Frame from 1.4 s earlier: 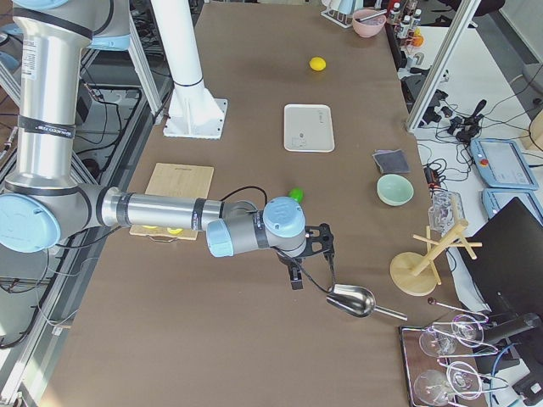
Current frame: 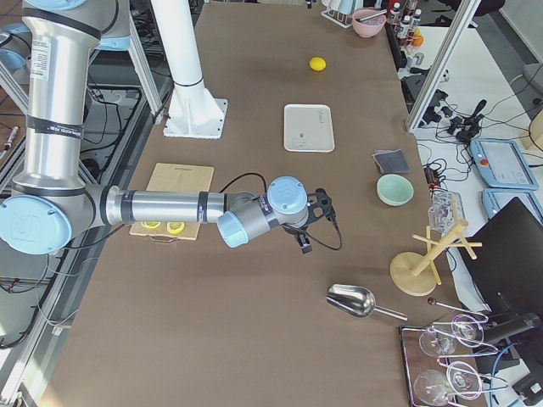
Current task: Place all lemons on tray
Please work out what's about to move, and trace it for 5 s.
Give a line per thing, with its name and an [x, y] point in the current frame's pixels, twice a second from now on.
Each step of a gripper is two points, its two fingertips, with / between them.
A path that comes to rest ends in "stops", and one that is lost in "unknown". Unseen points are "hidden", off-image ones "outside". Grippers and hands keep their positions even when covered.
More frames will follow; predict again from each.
green lemon: hidden hidden hidden [295, 196] [295, 196] [297, 189] [304, 162] [308, 142] [308, 138] stops
yellow lemon: [317, 64] [317, 64] [317, 64] [317, 64] [317, 64] [317, 64] [317, 64] [318, 66] [319, 75] [320, 84] hidden
left gripper: [307, 253]/[301, 244] [315, 224]/[305, 217] [312, 212]/[300, 204] [309, 199]/[295, 192] [306, 199]/[292, 192] [305, 192]/[292, 185] [312, 164]/[298, 158] [316, 144]/[302, 139] [315, 141]/[302, 135] [314, 137]/[303, 131] [319, 142]/[311, 136]
right gripper: [309, 8]/[316, 2] [310, 18]/[318, 12] [311, 27]/[319, 21] [312, 36]/[320, 30] [311, 43]/[319, 37] [311, 50]/[319, 44] [313, 57]/[320, 52] [314, 66]/[322, 61] [315, 76]/[323, 71] [316, 86]/[324, 80] [313, 98]/[321, 91]

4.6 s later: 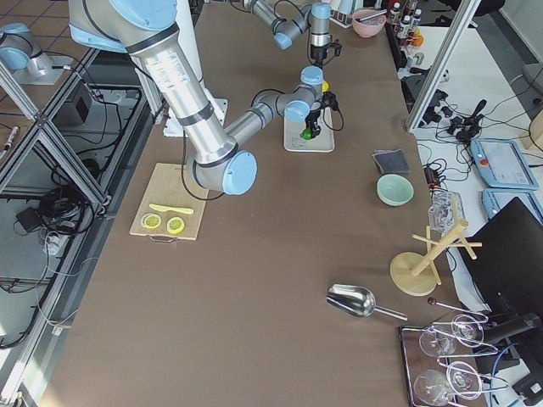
yellow lemon: [321, 86] hidden hidden hidden [312, 111] stops
left gripper: [314, 137]/[303, 131] [320, 144]/[313, 137] [324, 164]/[319, 157] [324, 211]/[320, 203] [323, 259]/[321, 250] [317, 289]/[316, 279] [311, 311]/[310, 300] [314, 308]/[313, 297] [318, 304]/[316, 293] stops
right gripper: [316, 88]/[324, 82] [312, 100]/[320, 93] [312, 97]/[319, 90] [318, 64]/[324, 57] [325, 31]/[329, 24] [322, 17]/[326, 10] [318, 9]/[322, 3] outside outside outside outside

